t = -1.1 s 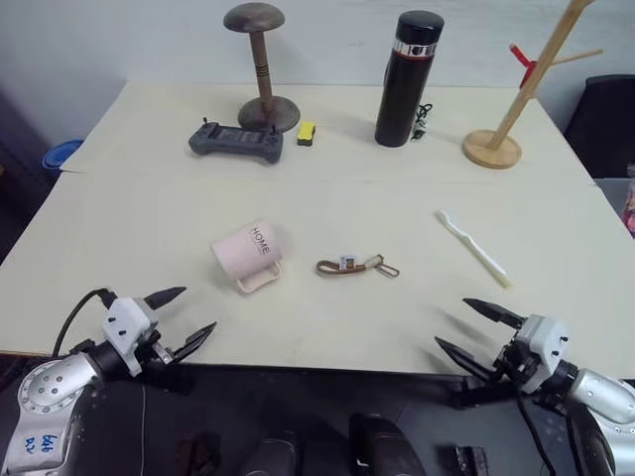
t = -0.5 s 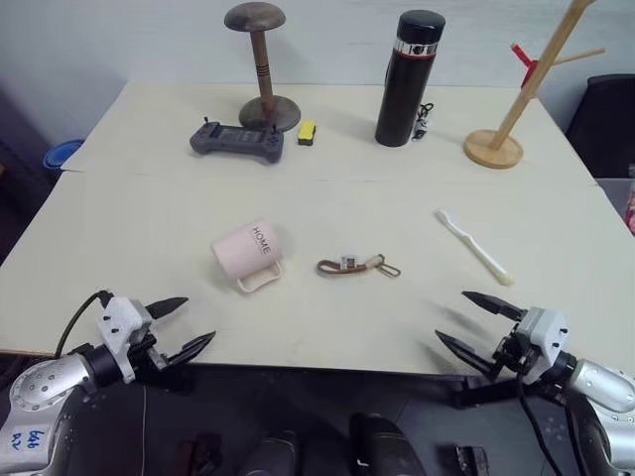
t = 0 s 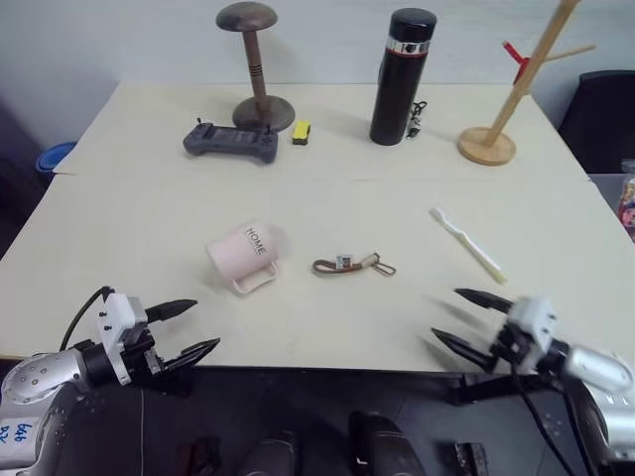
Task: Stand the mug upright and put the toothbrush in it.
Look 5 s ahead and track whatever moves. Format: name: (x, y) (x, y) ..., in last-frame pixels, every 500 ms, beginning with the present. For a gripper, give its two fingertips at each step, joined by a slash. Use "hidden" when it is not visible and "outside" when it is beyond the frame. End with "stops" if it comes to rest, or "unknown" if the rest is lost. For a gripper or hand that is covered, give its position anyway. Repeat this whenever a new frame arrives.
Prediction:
pink HOME mug: (243, 257) (240, 256) (245, 254) (246, 253) (239, 255) (248, 254) (254, 255) (302, 248) (350, 241) (372, 252) (369, 258)
brown keychain strap: (353, 265) (352, 264) (416, 248) (533, 242) (584, 275) (593, 281) stops
left gripper: (197, 301)/(221, 338) (217, 288)/(240, 327) (237, 277)/(260, 319) (252, 266)/(273, 310) (219, 276)/(243, 315) (144, 296)/(181, 321) (248, 278)/(285, 299) (306, 269)/(329, 284) (363, 260)/(373, 269) (346, 260)/(356, 281) (274, 253)/(289, 297)
right gripper: (453, 290)/(431, 328) (370, 238)/(358, 265) (418, 250)/(414, 260) (539, 241)/(526, 254) (566, 264)/(542, 289) (449, 296)/(427, 339) (462, 310)/(440, 353) (474, 301)/(447, 342) (487, 292)/(454, 330) (522, 302)/(483, 337) (560, 329)/(517, 361)

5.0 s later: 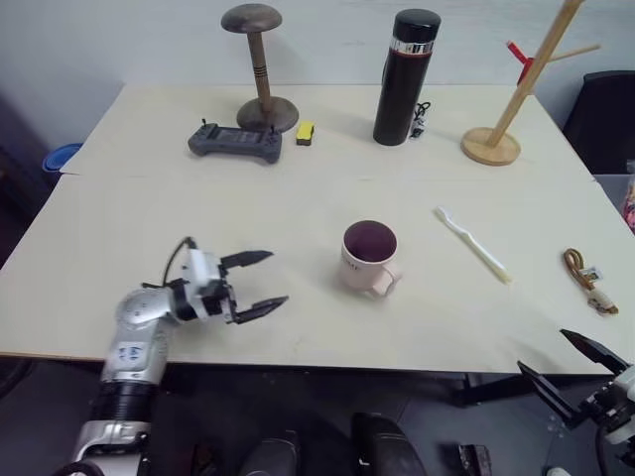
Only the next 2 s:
brown keychain strap: (589, 281) (582, 276) (590, 281) (576, 273) (576, 273)
white toothbrush: (473, 245) (466, 242) (470, 245) (402, 117) (369, 184)
left gripper: (274, 253)/(289, 297) (265, 243)/(282, 288) (283, 247)/(296, 296) (270, 239)/(289, 283) (271, 241)/(291, 283)
right gripper: (560, 329)/(517, 361) (527, 257)/(496, 282) (472, 248)/(464, 255) (408, 152)/(394, 160) (375, 205)/(363, 216)

